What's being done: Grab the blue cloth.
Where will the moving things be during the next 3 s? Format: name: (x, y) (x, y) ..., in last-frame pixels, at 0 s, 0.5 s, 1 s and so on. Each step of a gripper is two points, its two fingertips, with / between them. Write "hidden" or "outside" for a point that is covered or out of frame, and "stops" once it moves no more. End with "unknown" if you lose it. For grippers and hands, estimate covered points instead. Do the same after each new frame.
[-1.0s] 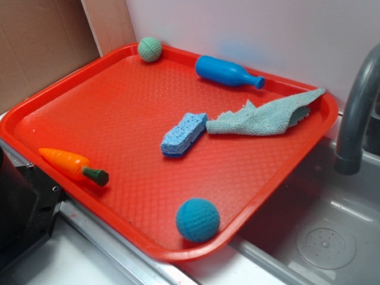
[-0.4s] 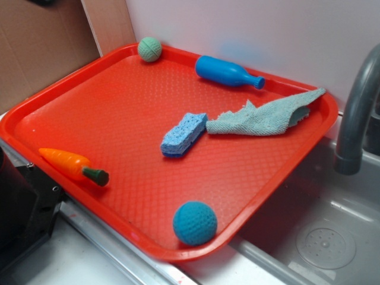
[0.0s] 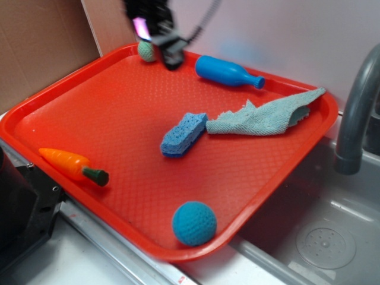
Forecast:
light blue cloth: (267, 115) (267, 115) (267, 115) (262, 111) (241, 96) (158, 58) (47, 12)
robot's right gripper: (156, 42)/(178, 63) (236, 85)/(251, 108) (233, 117)/(244, 145) (234, 111)/(245, 134) (215, 98)/(220, 106) (115, 9)/(124, 13) outside

